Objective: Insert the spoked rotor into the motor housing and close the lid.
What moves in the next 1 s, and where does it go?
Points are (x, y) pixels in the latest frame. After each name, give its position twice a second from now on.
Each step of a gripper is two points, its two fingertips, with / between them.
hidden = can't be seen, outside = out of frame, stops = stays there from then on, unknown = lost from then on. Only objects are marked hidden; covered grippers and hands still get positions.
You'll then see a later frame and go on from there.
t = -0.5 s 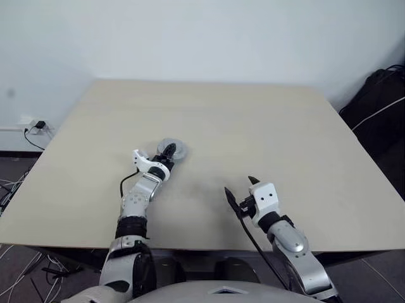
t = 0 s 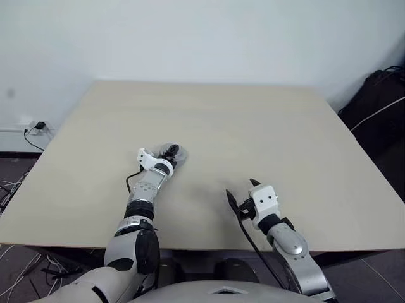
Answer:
grey round housing lid: (173, 153) (168, 161) (170, 160)
left gripper: (173, 147)/(178, 145) (168, 169)/(173, 168) (132, 179)/(156, 177)
right gripper: (226, 189)/(250, 179) (227, 192)/(251, 184) (233, 185)/(258, 181)

